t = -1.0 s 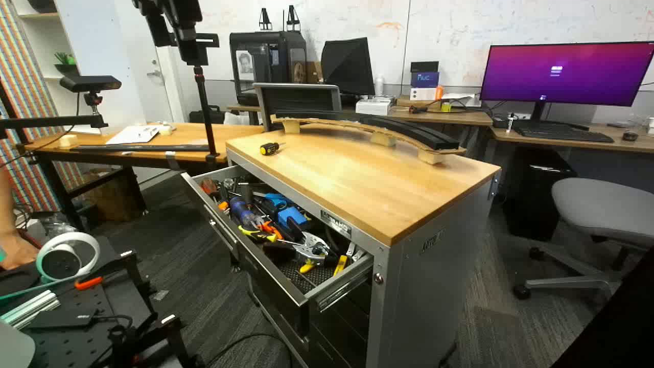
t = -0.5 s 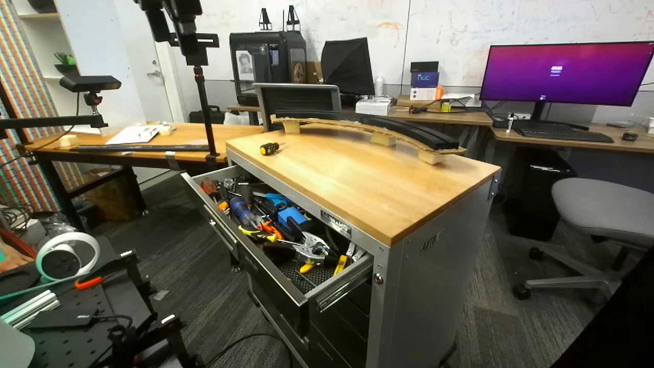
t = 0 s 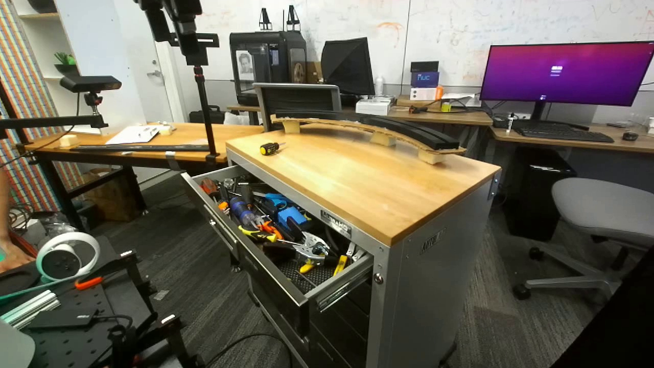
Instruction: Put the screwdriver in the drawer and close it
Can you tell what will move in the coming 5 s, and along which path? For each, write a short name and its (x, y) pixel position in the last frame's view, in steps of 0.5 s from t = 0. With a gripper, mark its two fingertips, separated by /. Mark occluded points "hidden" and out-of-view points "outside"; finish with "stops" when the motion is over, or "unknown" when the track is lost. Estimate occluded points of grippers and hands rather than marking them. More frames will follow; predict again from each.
gripper: (192, 55)/(166, 44) (201, 62)/(177, 49) (203, 79)/(179, 70) (209, 102)/(187, 95) (258, 114)/(239, 109) (258, 120)/(240, 113) (265, 122)/(249, 115) (270, 130)/(254, 125) (268, 138)/(252, 133) (272, 138)/(256, 132) (276, 143)/(264, 139)

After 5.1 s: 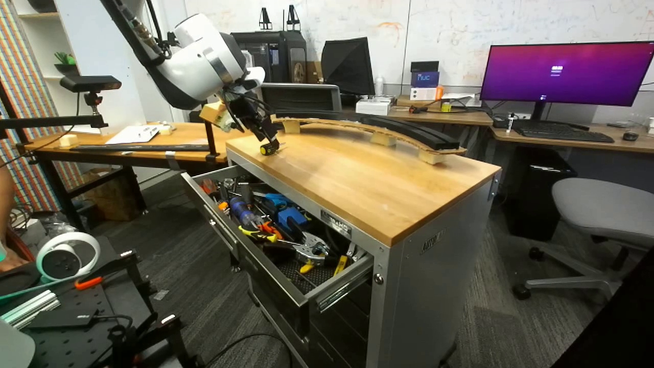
black and yellow stubby screwdriver: (271, 148) (272, 148) (262, 149) (237, 160) (228, 180) (234, 189) (234, 189) (234, 189) (239, 187) hidden hidden
metal tool drawer: (276, 235) (276, 235) (276, 235) (276, 235) (276, 235) (276, 235) (276, 235) (276, 235) (281, 233) (295, 225) (302, 220)
gripper: (276, 145)/(263, 140) (277, 147)/(269, 144) (272, 147)/(265, 145) (236, 159)/(228, 158) (229, 167)/(222, 166) (227, 176)/(210, 174) (213, 179)/(197, 178) (188, 205)/(178, 201) (203, 209)/(202, 209) (232, 197)/(231, 196) (251, 185)/(250, 184)

